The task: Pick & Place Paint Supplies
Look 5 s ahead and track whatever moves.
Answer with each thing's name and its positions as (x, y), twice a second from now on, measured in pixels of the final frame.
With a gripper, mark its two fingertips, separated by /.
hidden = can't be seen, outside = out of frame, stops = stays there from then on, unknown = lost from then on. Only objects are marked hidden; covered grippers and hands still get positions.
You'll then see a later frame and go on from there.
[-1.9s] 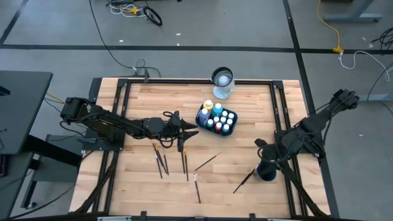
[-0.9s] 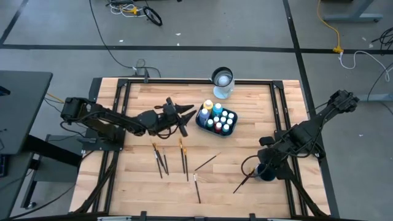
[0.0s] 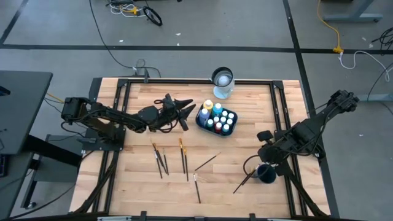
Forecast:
dark blue cup: (266, 174) (266, 173) (266, 172) (245, 162) (229, 154) (215, 146) (209, 143) (208, 141) stops
robot's left gripper: (193, 101)/(196, 105) (194, 102)/(196, 107) (194, 103)/(196, 108) (194, 103)/(197, 108) (185, 104)/(187, 109) (181, 110)/(183, 115) (175, 116)/(178, 120) (158, 127)/(162, 129) (149, 138)/(153, 138) stops
robot's right gripper: (263, 161)/(261, 158) (264, 165)/(263, 161) (263, 165)/(263, 164) (251, 156)/(251, 156) (219, 140)/(219, 140) (210, 136)/(210, 136) (205, 136)/(203, 134) (201, 136)/(199, 131) (201, 134)/(199, 130) (204, 141)/(202, 136) (208, 152)/(206, 148)

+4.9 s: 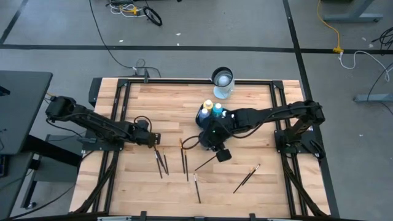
robot's left gripper: (149, 138)/(151, 139) (152, 139)/(152, 139) (164, 132)/(164, 132) (187, 123)/(187, 123) (203, 120)/(203, 120) (208, 128)/(209, 128) stops
robot's right gripper: (207, 150)/(205, 146) (215, 153)/(213, 148) (220, 153)/(218, 149) (229, 154)/(228, 149) (228, 153)/(226, 149) (228, 153)/(226, 149) (225, 145)/(224, 140) (225, 158)/(223, 154) (221, 159)/(220, 155) (226, 164)/(225, 159) (221, 155)/(221, 149)

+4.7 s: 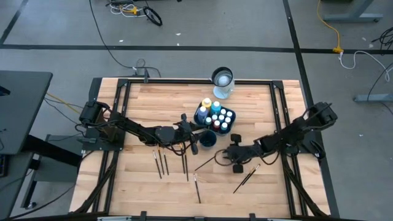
thin black paintbrush: (208, 161) (208, 161) (207, 162) (213, 153) (219, 143) (221, 137) (217, 137) (213, 137) (210, 139) stops
robot's left gripper: (207, 126)/(208, 131) (207, 126)/(208, 131) (207, 126)/(208, 131) (207, 127)/(208, 131) (198, 114)/(200, 119) (185, 107)/(188, 112) stops
robot's right gripper: (223, 158)/(223, 153) (221, 156)/(220, 150) (221, 156)/(221, 154) (223, 164)/(223, 164) (231, 148)/(231, 148) (234, 129)/(234, 129) (228, 130)/(228, 130) (219, 134)/(218, 133) (226, 149)/(225, 146) (244, 163)/(243, 160) (259, 170)/(257, 167)

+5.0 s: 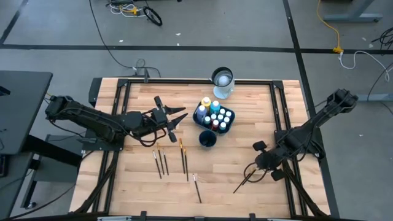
long black paintbrush: (244, 180) (244, 180) (244, 180) (244, 180) (244, 180) (244, 180) (244, 180) (244, 180) (236, 155) (238, 144) (239, 138)
robot's right gripper: (259, 170)/(257, 167) (259, 165)/(259, 163) (260, 166)/(259, 164) (259, 169)/(258, 167) (258, 169)/(257, 166) (259, 173)/(256, 168) (260, 171)/(258, 167) (261, 170)/(260, 169) (257, 173)/(256, 173) (234, 139)/(234, 139) (221, 121)/(221, 121)

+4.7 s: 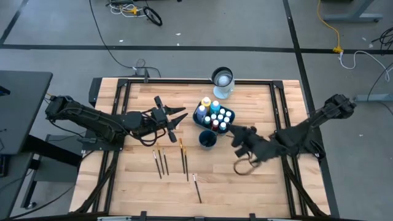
long black paintbrush: (238, 139) (240, 137) (242, 134) (244, 131) (244, 131) (244, 131) (244, 131) (244, 132) (239, 137) (234, 143) (230, 152)
robot's right gripper: (228, 126)/(228, 126) (217, 125)/(217, 125) (216, 126)/(214, 126) (236, 124)/(236, 121) (252, 140)/(252, 137) (252, 137)/(255, 130) (251, 135)/(254, 129) (252, 136)/(254, 134) (249, 140)/(249, 140) (248, 147)/(248, 147) (242, 153)/(242, 153)

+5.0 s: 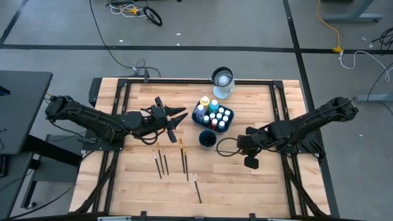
long black paintbrush: (230, 152) (229, 147) (229, 141) (228, 137) hidden hidden hidden (211, 136) stops
robot's left gripper: (186, 109)/(188, 113) (186, 109)/(188, 113) (186, 109)/(188, 113) (186, 109)/(188, 113) (186, 109)/(188, 113) (186, 109)/(188, 113) (188, 113)/(189, 118) (185, 123)/(187, 127) (170, 128)/(173, 130) stops
robot's right gripper: (242, 153)/(242, 153) (244, 151)/(244, 151) (248, 143)/(248, 143) (240, 134)/(240, 134) (226, 130)/(226, 130) (210, 137)/(209, 134) (206, 151)/(206, 148) (213, 154)/(212, 151) (220, 140)/(220, 137) (218, 136)/(218, 133) (211, 124)/(212, 120)

